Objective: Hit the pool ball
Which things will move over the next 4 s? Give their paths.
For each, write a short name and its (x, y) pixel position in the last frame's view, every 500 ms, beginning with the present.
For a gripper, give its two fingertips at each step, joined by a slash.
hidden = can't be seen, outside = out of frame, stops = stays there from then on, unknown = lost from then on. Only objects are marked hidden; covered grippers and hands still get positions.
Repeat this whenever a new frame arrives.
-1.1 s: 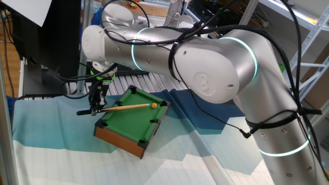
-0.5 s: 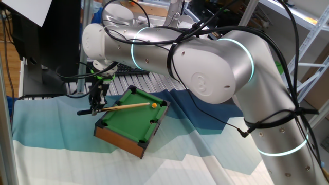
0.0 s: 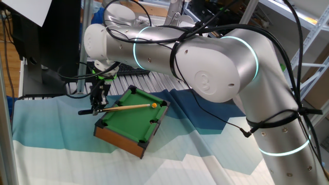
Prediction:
wooden cue stick with black handle: (114, 109) (117, 108) (122, 104) (120, 108) (117, 109) (115, 109) (116, 106) (115, 104) (113, 101)
gripper: (93, 113)/(94, 116) (97, 113)/(98, 116) (102, 107)/(103, 109) (98, 115)/(100, 117) (96, 118)/(97, 120) (95, 113)/(97, 115) (95, 112)/(97, 114) (95, 110)/(97, 112) (93, 106)/(96, 108)

